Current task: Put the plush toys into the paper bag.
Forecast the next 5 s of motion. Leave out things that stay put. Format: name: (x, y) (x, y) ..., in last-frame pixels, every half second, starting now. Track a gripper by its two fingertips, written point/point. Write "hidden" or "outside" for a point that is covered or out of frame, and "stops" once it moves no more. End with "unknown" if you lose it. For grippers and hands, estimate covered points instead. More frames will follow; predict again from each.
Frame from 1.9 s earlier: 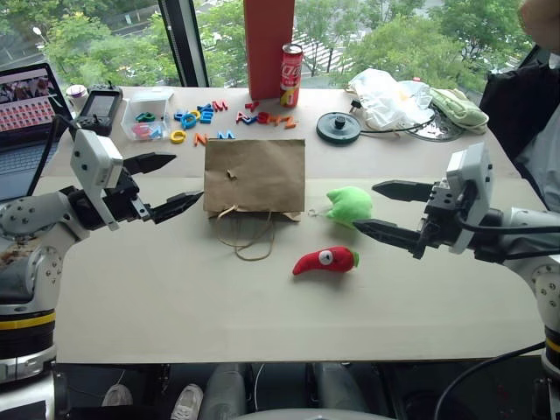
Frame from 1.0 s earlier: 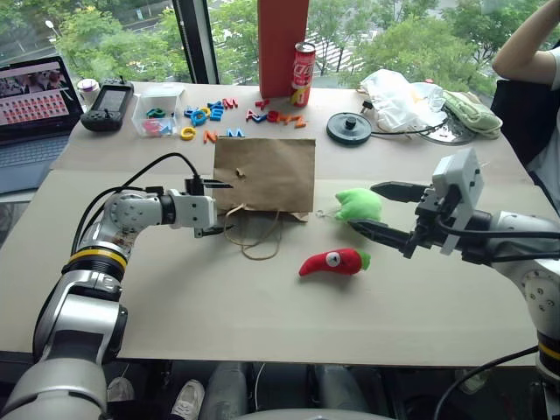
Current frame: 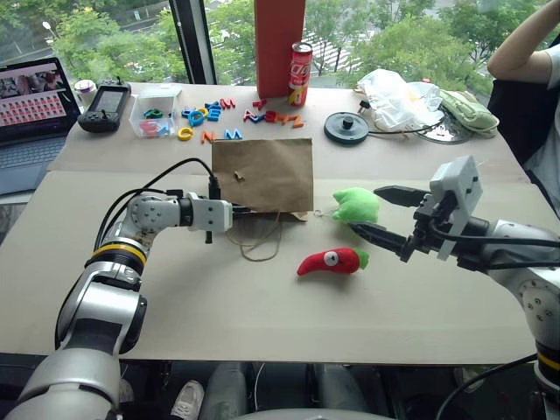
brown paper bag: (263, 178) (260, 183) (258, 188) (261, 191) (262, 189) stops
green plush toy: (356, 207) (354, 207) (352, 207) (351, 207) (351, 207) (351, 207) (351, 207) (351, 207) (356, 205) (362, 203) (345, 214)
left gripper: (250, 209)/(250, 213) (248, 203)/(248, 206) (247, 196)/(247, 200) (250, 189)/(250, 193) (253, 165)/(253, 169) (251, 161)/(251, 164) stops
right gripper: (374, 192)/(347, 223) (339, 201)/(323, 221) (304, 211)/(298, 219) (280, 214)/(278, 217) (267, 227)/(265, 231) (265, 228)/(263, 231) (300, 206)/(298, 211) (354, 191)/(339, 206) (368, 193)/(352, 207) (371, 197)/(358, 209) (346, 220)/(341, 224)

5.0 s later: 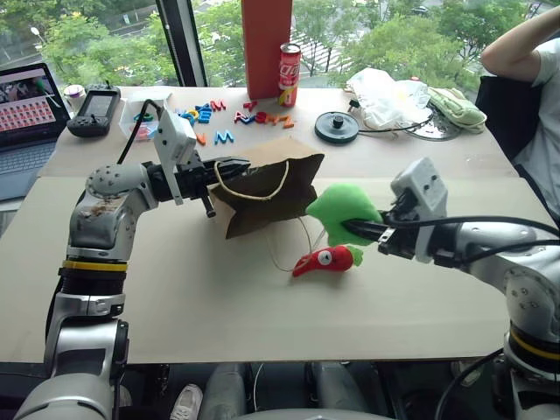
green plush toy: (345, 214) (317, 203) (289, 191) (278, 181) (275, 182) (273, 183) (269, 184) (269, 182) (263, 182) stops
red chili plush toy: (328, 261) (330, 261) (332, 262) (334, 263) (335, 263) (337, 263) (327, 225) (269, 193) (251, 210) stops
right gripper: (346, 220)/(341, 224) (321, 200)/(312, 208) (297, 180)/(282, 192) (309, 181)/(290, 198) (326, 215)/(314, 228) (344, 249)/(337, 259) (338, 221)/(333, 229) (277, 192)/(272, 197) (257, 179)/(245, 202) (279, 217)/(264, 242) (276, 237)/(268, 250)

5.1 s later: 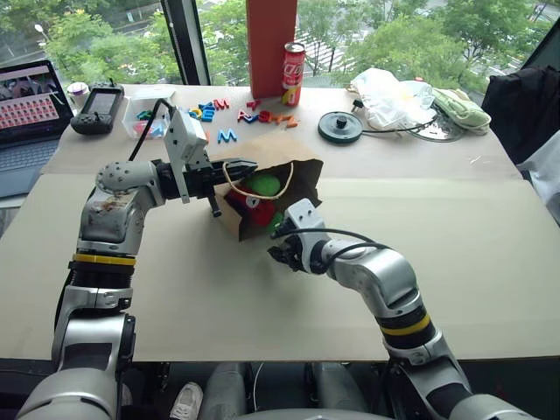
brown paper bag: (264, 185) (264, 185) (270, 177) (279, 186) (279, 186) (279, 186) (279, 186) (279, 186) (278, 186) (274, 182) (275, 182)
green plush toy: (260, 181) (260, 181) (268, 180) (278, 190) (278, 190) (278, 190) (278, 190) (278, 190) (278, 190) hidden hidden
red chili plush toy: (255, 210) (255, 210) (277, 183) (277, 198) (277, 198) (277, 198) (277, 198) (277, 198) (277, 198) hidden hidden
left gripper: (257, 163)/(257, 166) (257, 163)/(257, 166) (263, 142)/(264, 145) (252, 152)/(254, 156) (248, 155)/(250, 157) (238, 149)/(258, 158) (215, 159)/(235, 170) (208, 182)/(228, 193) (215, 193)/(235, 209) (234, 204)/(255, 224) (242, 195)/(266, 220)
right gripper: (275, 240)/(268, 250) (277, 243)/(275, 246) (311, 199)/(307, 202) (305, 181)/(303, 185) (304, 180)/(300, 184) (316, 166)/(292, 186) (351, 124)/(315, 155) (312, 220)/(310, 222) (285, 214)/(283, 218) (265, 203)/(263, 207) (261, 201)/(258, 205)

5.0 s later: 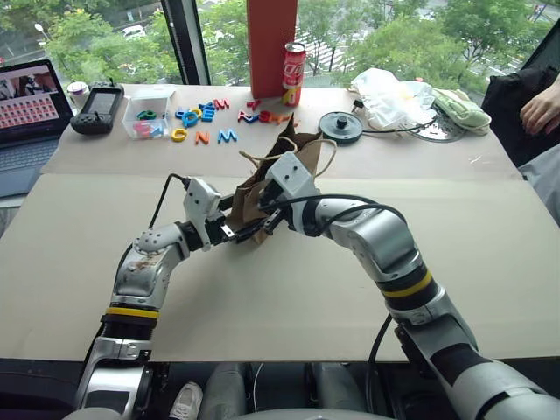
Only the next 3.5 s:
brown paper bag: (275, 182) (282, 184) (282, 184) (284, 190) (287, 208) (281, 226) (275, 244) (274, 248)
left gripper: (242, 195)/(266, 220) (255, 201)/(258, 206) (254, 199)/(257, 201) (246, 199)/(249, 202) (239, 209)/(242, 214) (227, 217)/(231, 232) (215, 225)/(219, 250) (199, 199)/(199, 225)
right gripper: (261, 201)/(258, 205) (260, 200)/(257, 204) (297, 207)/(294, 210) (348, 167)/(348, 170) (389, 133)/(390, 136) (382, 171)/(382, 174) (375, 209)/(375, 212) (375, 215)/(375, 218)

